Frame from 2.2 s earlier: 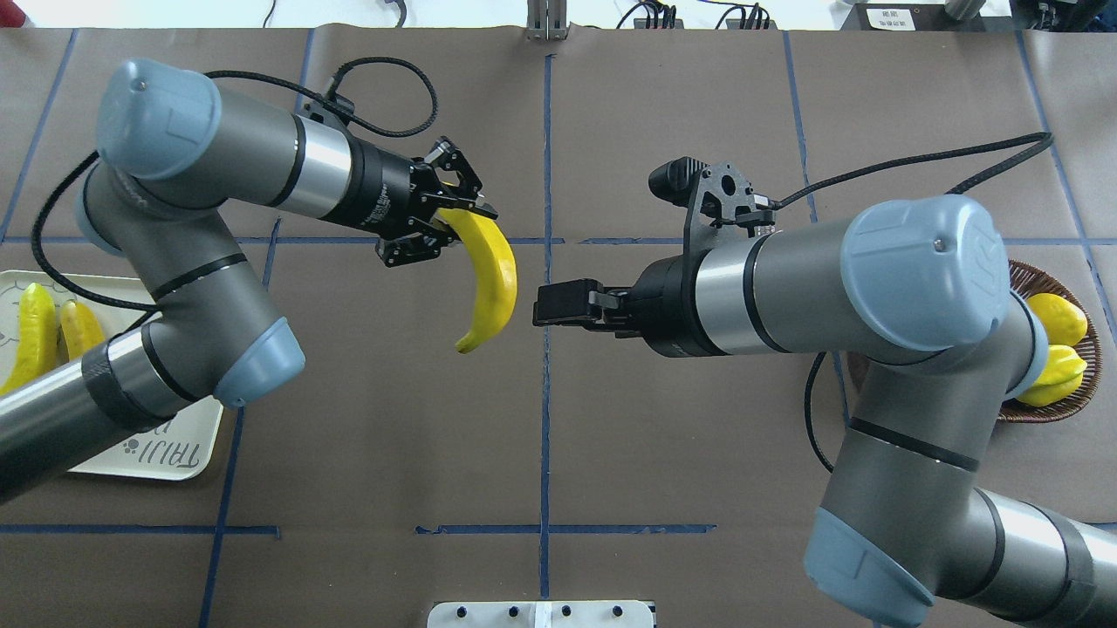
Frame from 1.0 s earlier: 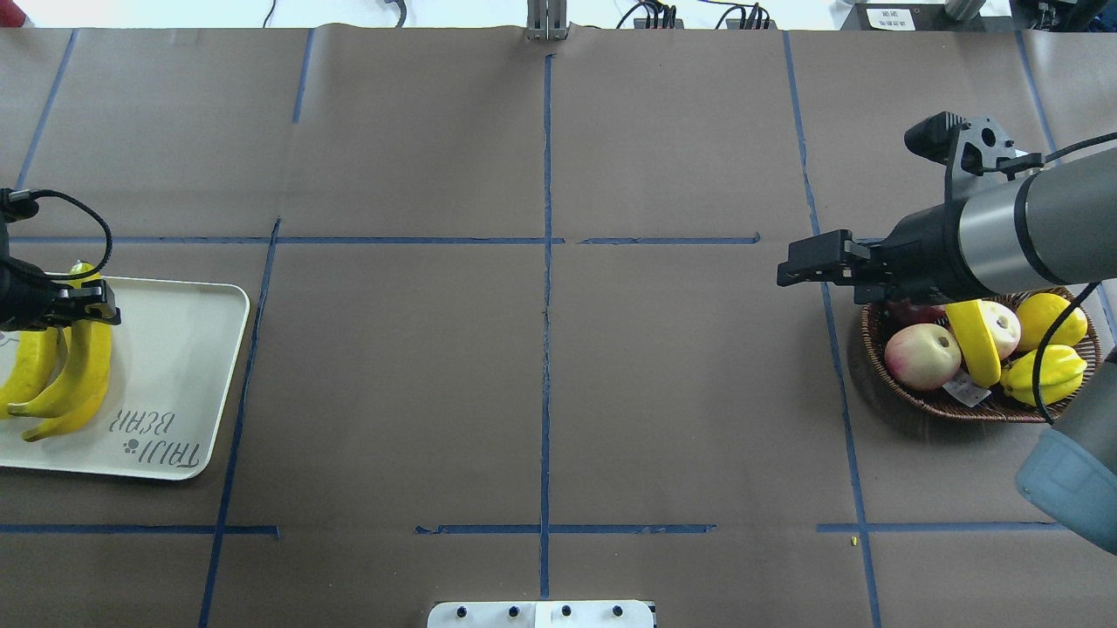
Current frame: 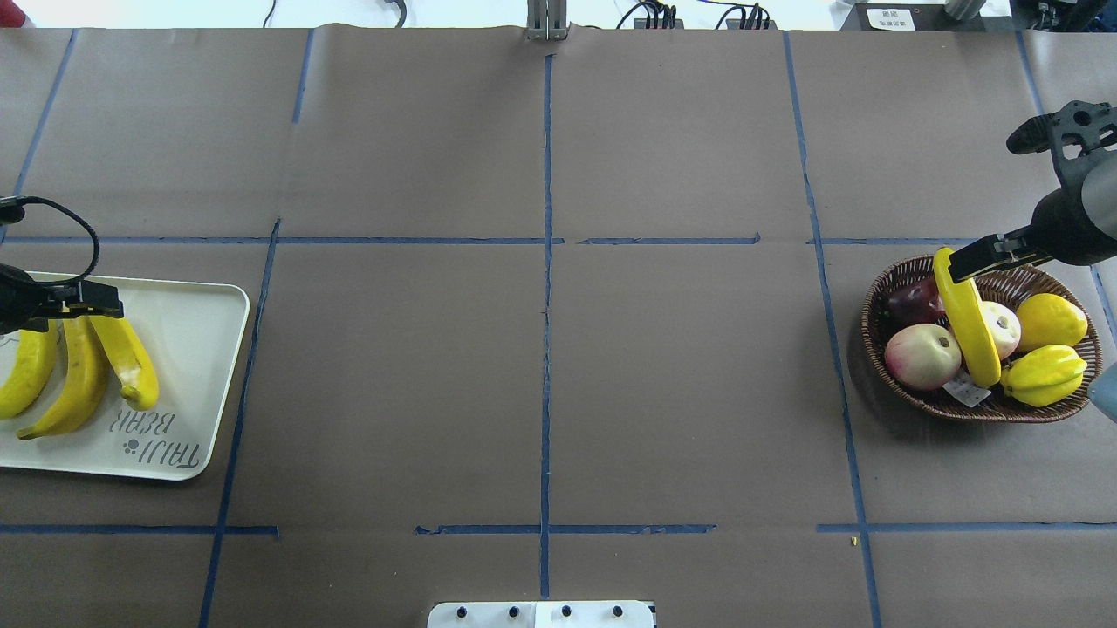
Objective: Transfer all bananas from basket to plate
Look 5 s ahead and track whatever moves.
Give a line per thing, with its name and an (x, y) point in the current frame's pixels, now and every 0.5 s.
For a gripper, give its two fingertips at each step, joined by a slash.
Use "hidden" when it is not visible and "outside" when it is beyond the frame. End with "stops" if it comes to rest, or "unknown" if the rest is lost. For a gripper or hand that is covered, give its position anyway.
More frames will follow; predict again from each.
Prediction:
long yellow banana: (967, 319) (967, 319) (967, 319) (969, 320) (980, 323) (992, 326) (1005, 329) (1027, 337) (1038, 326) (934, 322) (764, 327)
robot's left gripper: (44, 323)/(115, 311) (51, 319)/(121, 307) (53, 319)/(123, 307) (55, 319)/(124, 307) (56, 319)/(125, 307) (57, 318)/(126, 306) (58, 320)/(124, 309) (59, 320)/(125, 309) (63, 318)/(128, 307) (95, 296)/(158, 286) (170, 279)/(224, 258)
robot's right gripper: (954, 275)/(1027, 259) (961, 290)/(1034, 271) (922, 310)/(991, 290) (923, 312)/(990, 292) (945, 321)/(1012, 302) (967, 332)/(1029, 315) (988, 336)/(1027, 326) (1007, 345)/(1041, 336) (1038, 344)/(1074, 335) (902, 256)/(936, 255) (685, 248)/(717, 255)

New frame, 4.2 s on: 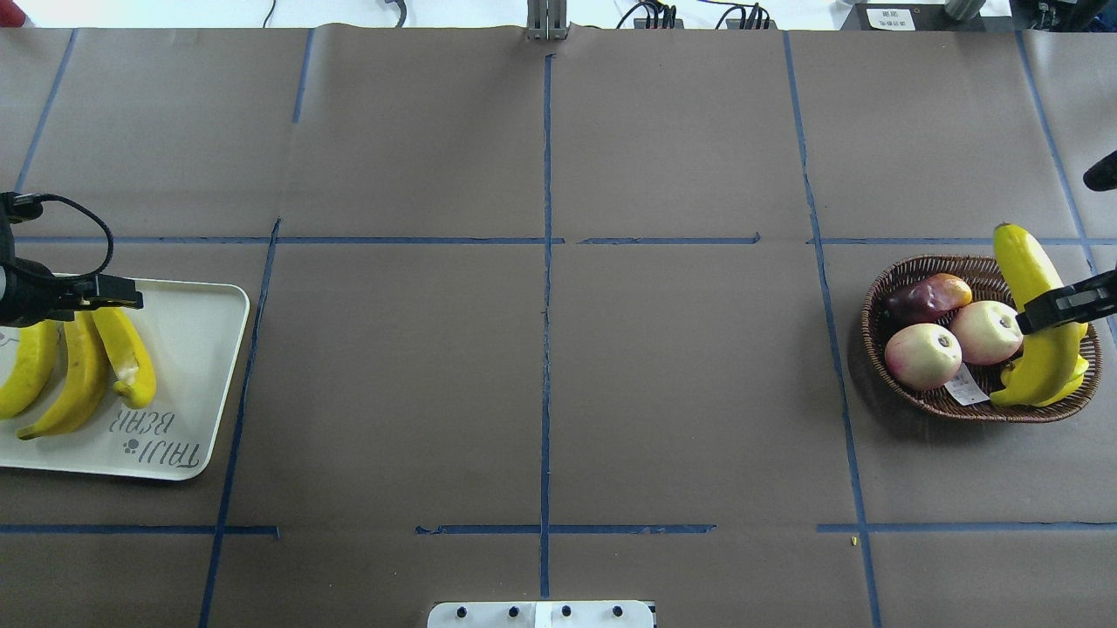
long yellow banana: (1040, 319) (870, 324) (700, 329) (559, 336) (532, 347) (529, 350) (529, 354) (528, 350) (507, 332) (454, 308) (246, 294)
robot's left gripper: (71, 312)/(136, 302) (116, 289)/(177, 276) (203, 265)/(252, 237) (331, 242)/(373, 199) (442, 280)/(491, 239) (491, 312)/(543, 273) (516, 331)/(566, 297) (538, 321)/(558, 307) (524, 304)/(544, 289) (452, 261)/(473, 245) (253, 262)/(273, 252)
robot's right gripper: (1015, 321)/(1049, 313) (813, 233)/(847, 236) (629, 279)/(661, 285) (538, 342)/(571, 344) (515, 354)/(549, 355) (512, 358)/(545, 358) (511, 358)/(545, 359) (512, 360)/(547, 361) (498, 356)/(574, 357) (567, 342)/(641, 346) (724, 266)/(790, 282)

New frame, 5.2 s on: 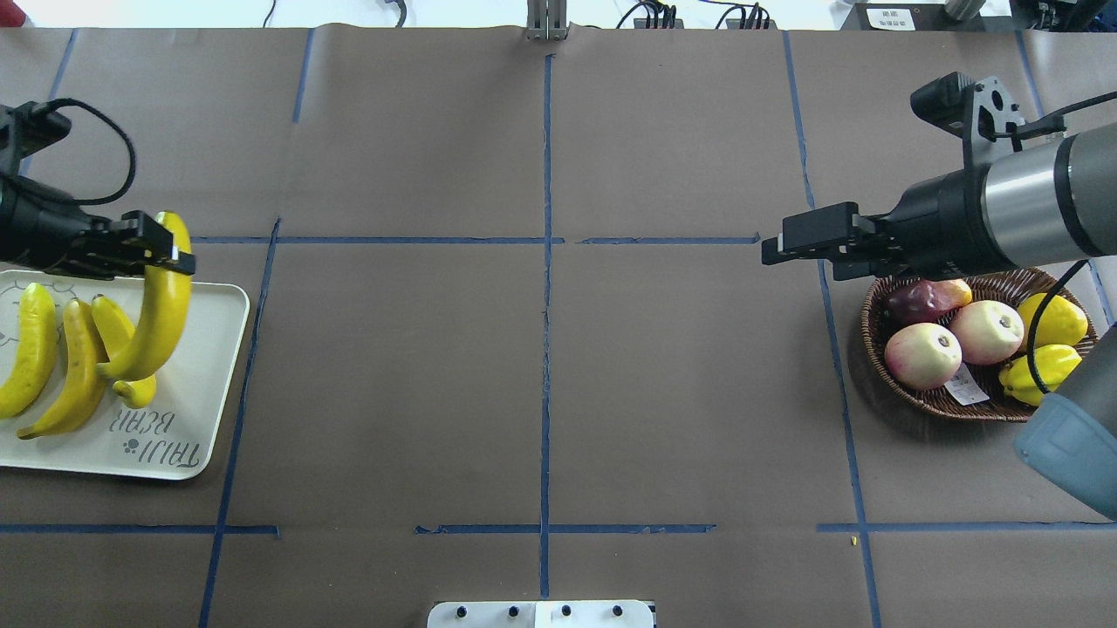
long yellow banana: (161, 304) (99, 336) (66, 359) (112, 351) (148, 342) stops
robot's left gripper: (179, 274)/(201, 267) (69, 324)/(92, 322) (78, 331)/(100, 329) (98, 322)/(139, 319) (83, 317)/(141, 312) outside/(56, 263) outside outside outside outside outside
robot's right gripper: (763, 254)/(828, 269) (838, 238)/(903, 247) (863, 235)/(928, 244) (898, 231)/(965, 238) (958, 238)/(1026, 242) (1083, 237)/outside outside outside outside outside outside

